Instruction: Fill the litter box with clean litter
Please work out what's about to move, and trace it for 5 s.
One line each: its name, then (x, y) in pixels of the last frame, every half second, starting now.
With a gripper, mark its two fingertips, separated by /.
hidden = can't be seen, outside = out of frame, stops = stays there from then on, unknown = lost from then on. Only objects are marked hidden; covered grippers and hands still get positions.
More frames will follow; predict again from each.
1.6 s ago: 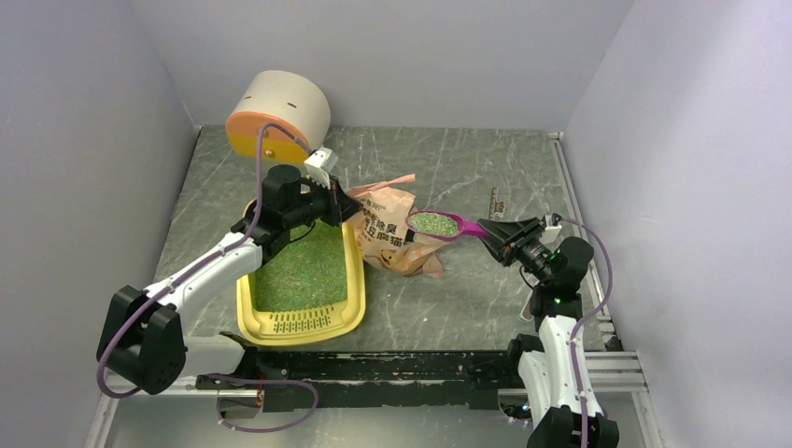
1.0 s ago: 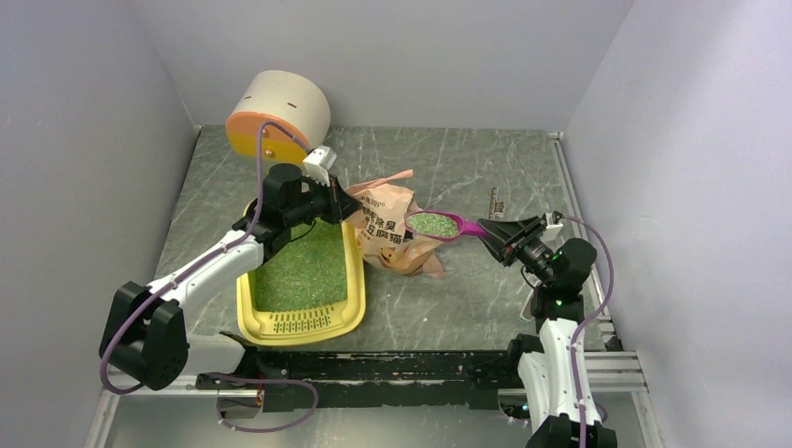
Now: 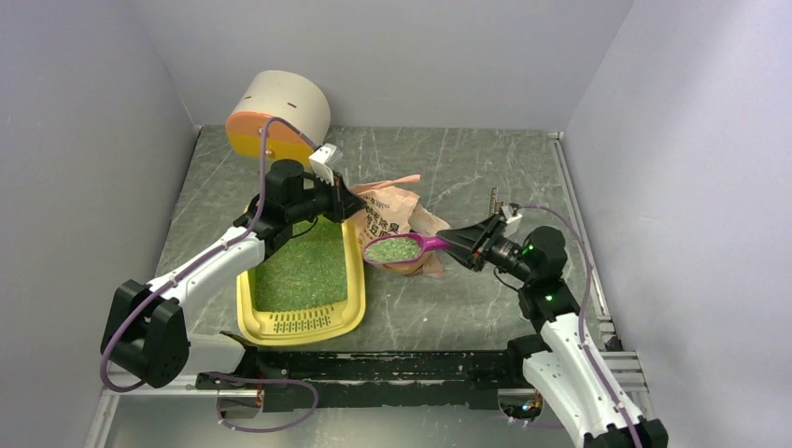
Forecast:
magenta plastic scoop: (407, 248) (363, 261) (327, 273) (320, 275) (313, 277) (344, 266) (344, 248) (324, 241) (324, 257) (338, 252) (333, 246)
robot's right gripper: (438, 233)/(438, 238) (388, 251)/(390, 256) (342, 256)/(347, 259) (319, 255)/(325, 257) (323, 262)/(329, 264) (359, 254)/(365, 256) (361, 235)/(368, 237) (338, 222)/(344, 225) (332, 242)/(338, 244) (355, 240)/(361, 241) (330, 219)/(337, 221)

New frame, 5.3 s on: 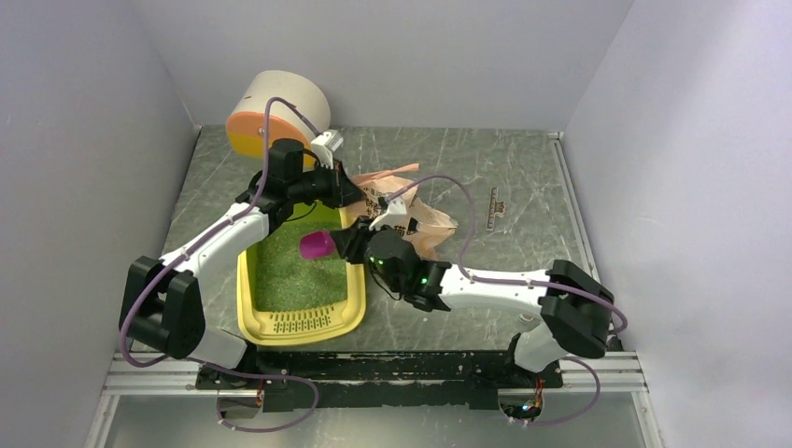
magenta plastic scoop: (324, 244) (349, 247) (384, 254) (407, 253) (427, 249) (440, 247) (418, 249) (405, 252) (406, 253) (409, 251) (402, 244)
robot's left gripper: (365, 195)/(365, 195) (359, 207)/(360, 207) (355, 212)/(359, 214) (355, 205)/(365, 212) (357, 198)/(368, 207) (348, 191)/(363, 203) (351, 212)/(362, 229) (372, 243)/(375, 256) (372, 252)/(372, 253) (370, 249)/(370, 250) (360, 245)/(360, 246)
robot's right gripper: (334, 231)/(341, 231) (359, 232)/(366, 230) (403, 242)/(410, 241) (439, 240)/(445, 240) (454, 238)/(461, 239) (466, 237)/(473, 238) (445, 238)/(451, 237) (422, 242)/(427, 240) (420, 248)/(428, 243) (408, 277)/(428, 256) (404, 264)/(431, 242)

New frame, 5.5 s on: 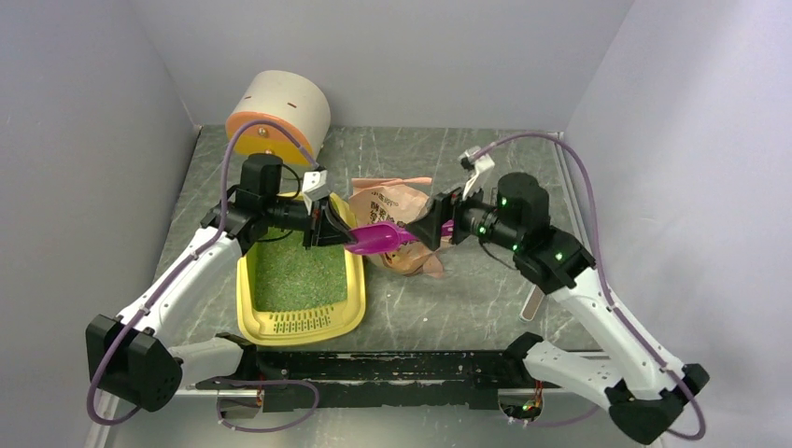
magenta plastic scoop: (395, 236) (396, 238) (396, 244) (392, 245) (387, 247) (385, 249) (383, 248) (381, 247) (383, 249) (387, 250) (385, 242)
robot's right gripper: (406, 226)/(432, 210) (406, 251)/(418, 227) (409, 259)/(422, 238) (412, 261)/(425, 243) (412, 256)/(414, 251) (410, 258)/(411, 253) (407, 254)/(408, 249) (406, 252)/(408, 247) (407, 251)/(411, 241) (414, 243)/(424, 228) (415, 245)/(417, 236)

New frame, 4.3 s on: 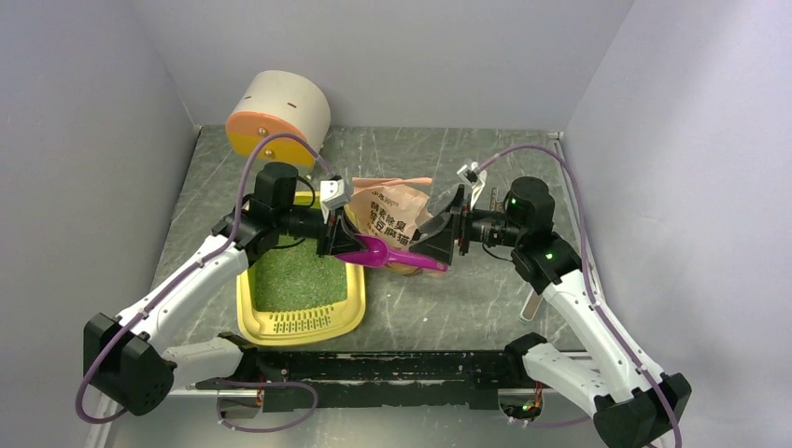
magenta plastic scoop: (389, 254) (385, 244) (385, 240) (385, 239) (385, 239) (386, 238) (408, 227) (460, 212) (450, 232) (436, 235) (429, 239)
robot's left gripper: (368, 244)/(368, 247) (371, 237)/(371, 240) (371, 233)/(372, 236) (372, 233)/(373, 236) (373, 233)/(373, 236) (373, 232)/(374, 235) (363, 203)/(374, 226) (357, 186)/(371, 206) (350, 191)/(368, 209) (364, 204)/(375, 218) (374, 208)/(376, 213)
robot's right gripper: (410, 246)/(419, 227) (414, 248)/(418, 238) (413, 239)/(413, 235) (412, 238)/(413, 235) (411, 241)/(412, 239) (412, 241)/(412, 239) (424, 231)/(428, 229) (477, 224)/(485, 223) (464, 236)/(472, 235) (446, 237)/(453, 236) (438, 240)/(445, 239)

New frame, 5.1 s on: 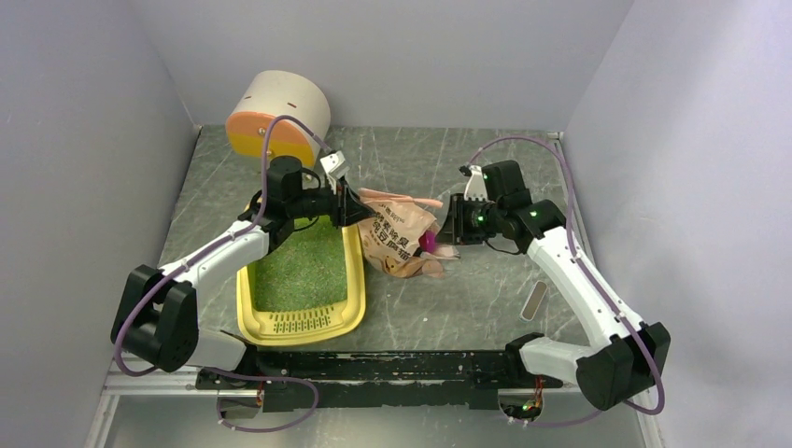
magenta plastic scoop: (428, 240) hidden hidden hidden (432, 246) (445, 236) (451, 234) (433, 236) (427, 237) (425, 241) (434, 239)
robot's right gripper: (437, 240)/(444, 240) (423, 243)/(430, 243) (430, 233)/(438, 233) (411, 242)/(417, 243) (417, 241)/(421, 244) (451, 234)/(452, 237) (466, 238)/(466, 241) (430, 231)/(434, 234) (421, 240)/(428, 241) (406, 243)/(411, 245) (425, 235)/(426, 239)

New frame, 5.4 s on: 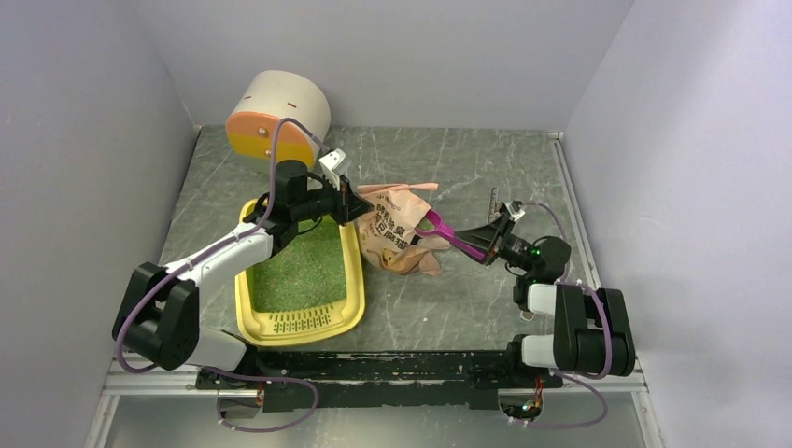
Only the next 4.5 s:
magenta plastic scoop: (445, 233) (449, 233) (450, 236) (457, 232) (459, 230) (457, 228) (443, 230) (396, 251) (345, 263) (321, 239)
robot's left gripper: (373, 206)/(373, 206) (368, 200)/(368, 200) (367, 200)/(368, 200) (364, 197)/(364, 197) stops
robot's right gripper: (454, 234)/(452, 238) (461, 227)/(461, 230) (458, 245)/(457, 249) (473, 239)/(472, 243) (476, 240)/(475, 244) (476, 238)/(474, 242) (465, 237)/(464, 241) (422, 258)/(422, 261) (357, 267)/(361, 270) (327, 245)/(335, 246)

